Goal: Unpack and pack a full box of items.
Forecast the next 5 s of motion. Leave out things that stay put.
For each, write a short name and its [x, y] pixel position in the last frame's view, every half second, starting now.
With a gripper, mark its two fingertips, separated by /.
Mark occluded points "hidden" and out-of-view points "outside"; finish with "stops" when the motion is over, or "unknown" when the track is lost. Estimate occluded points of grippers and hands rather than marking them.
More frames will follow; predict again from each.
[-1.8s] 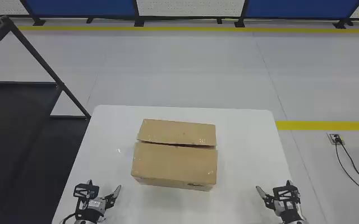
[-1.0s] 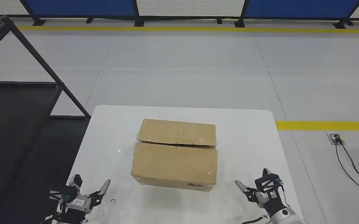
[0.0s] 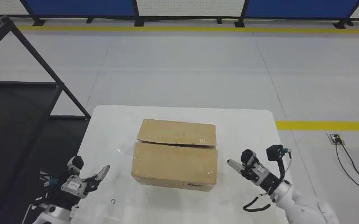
brown cardboard box: [175, 155] [175, 155] [175, 155] [175, 158] [175, 162] [174, 164] [174, 164] [174, 164] [174, 163] [174, 161] [174, 160]
robot's left gripper: [76, 157]/[110, 168] [79, 154]/[112, 166] [85, 149]/[115, 162] [90, 146]/[120, 159] [106, 148]/[133, 168] [117, 167]/[138, 195] [116, 167]/[139, 190] stops
robot's right gripper: [227, 163]/[244, 153] [225, 158]/[237, 152] [214, 153]/[217, 148] [231, 179]/[218, 159] [222, 215]/[211, 182] outside/[211, 193] [226, 194]/[216, 175] [208, 155]/[207, 157] [208, 129]/[205, 135] [209, 115]/[208, 120] [200, 101]/[205, 110]

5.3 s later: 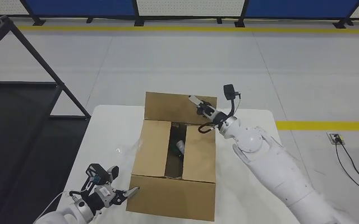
brown cardboard box: [174, 158] [174, 162] [173, 161] [173, 161] [176, 161] [182, 162] [183, 162] [182, 162] stops
robot's left gripper: [115, 167]/[139, 189] [115, 167]/[139, 189] [115, 167]/[139, 189] [120, 170]/[140, 196] [130, 175]/[148, 207] [137, 182]/[153, 217] [106, 173]/[127, 196] [94, 168]/[117, 185] [89, 159]/[113, 176] [93, 156]/[118, 173] [93, 162]/[118, 175]
robot's right gripper: [190, 97]/[200, 107] [181, 103]/[196, 116] [180, 99]/[192, 111] [175, 114]/[181, 123] [168, 130]/[180, 138] [164, 138]/[177, 145] [156, 134]/[166, 142] [140, 127]/[148, 137] [124, 128]/[134, 141] [118, 133]/[128, 146] [123, 127]/[130, 139]

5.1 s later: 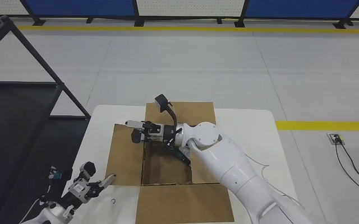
robot's left gripper: [90, 163]/[115, 176] [86, 169]/[111, 179] [82, 170]/[108, 180] [71, 171]/[97, 181] [70, 170]/[96, 181] [58, 155]/[89, 179] [98, 135]/[133, 168] [130, 128]/[164, 160] [164, 144]/[187, 167] [173, 147]/[196, 156] [164, 160]/[185, 164]
robot's right gripper: [128, 123]/[134, 135] [141, 115]/[144, 128] [147, 115]/[148, 127] [151, 117]/[151, 129] [156, 119]/[157, 129] [189, 129]/[185, 128] [253, 142]/[230, 137] [265, 142]/[243, 138] [279, 139]/[253, 133] [283, 141]/[256, 134] [273, 135]/[248, 131]

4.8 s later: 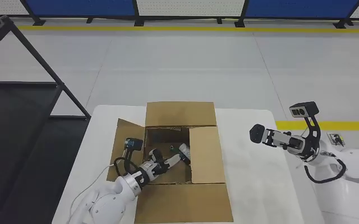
brown cardboard box: [179, 162] [180, 162] [181, 162] [182, 162] [184, 162] [186, 162] stops
robot's left gripper: [158, 152]/[180, 156] [175, 162]/[195, 165] [189, 161]/[205, 162] [196, 156]/[212, 163] [208, 150]/[226, 165] [230, 151]/[253, 165] [236, 158]/[260, 171] [237, 162]/[261, 177] [232, 157]/[254, 173] [189, 151]/[210, 168] [148, 153]/[164, 163]
robot's right gripper: [275, 136]/[250, 131] [273, 138]/[249, 132] [272, 143]/[250, 135] [270, 146]/[248, 138] [284, 160]/[253, 144] [311, 170]/[272, 151] [292, 168]/[267, 154] [268, 143]/[258, 140] [257, 136]/[254, 138] [258, 135]/[255, 138] [248, 133]/[250, 135]

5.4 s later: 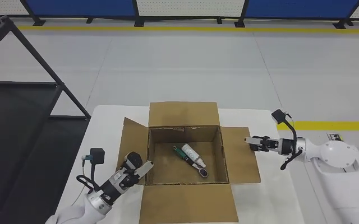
brown cardboard box: [188, 162] [187, 162] [183, 162] [180, 162] [181, 162] [181, 162] [181, 162] [181, 162] [181, 162] [180, 162] [178, 159]
small white bottle: [194, 155] [194, 155] [191, 155] [189, 155] [188, 155] [188, 155] [188, 155] [188, 155] [188, 155] [188, 155] [186, 153]
robot's left gripper: [137, 155]/[152, 164] [128, 156]/[141, 163] [123, 157]/[136, 164] [119, 157]/[131, 164] [105, 159]/[114, 170] [85, 159]/[89, 176] [63, 153]/[55, 165] [56, 155]/[44, 166] stops
robot's right gripper: [246, 140]/[251, 143] [235, 150]/[240, 150] [226, 155]/[231, 155] [221, 146]/[225, 143] [187, 151]/[201, 135] [180, 149]/[197, 135] [170, 170]/[193, 149] [169, 166]/[193, 149] [173, 165]/[195, 147] [180, 159]/[191, 151] [183, 158]/[191, 153]

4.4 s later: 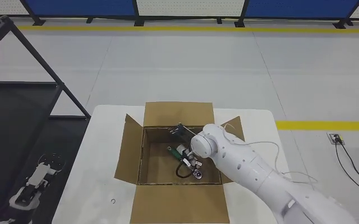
small white bottle: [188, 156] [187, 153] [181, 151] [178, 146] [224, 135] [244, 132] [259, 131] [270, 130] [269, 147] [266, 159] [264, 163]
robot's right gripper: [179, 161]/[192, 151] [180, 160]/[193, 150] [181, 155]/[185, 151] [174, 149]/[179, 145] [228, 135]/[236, 132] [239, 135]/[246, 132] [260, 131]/[268, 129] [265, 132]/[272, 130] [269, 149]/[276, 148] [264, 164]/[270, 164] [259, 168]/[270, 168]

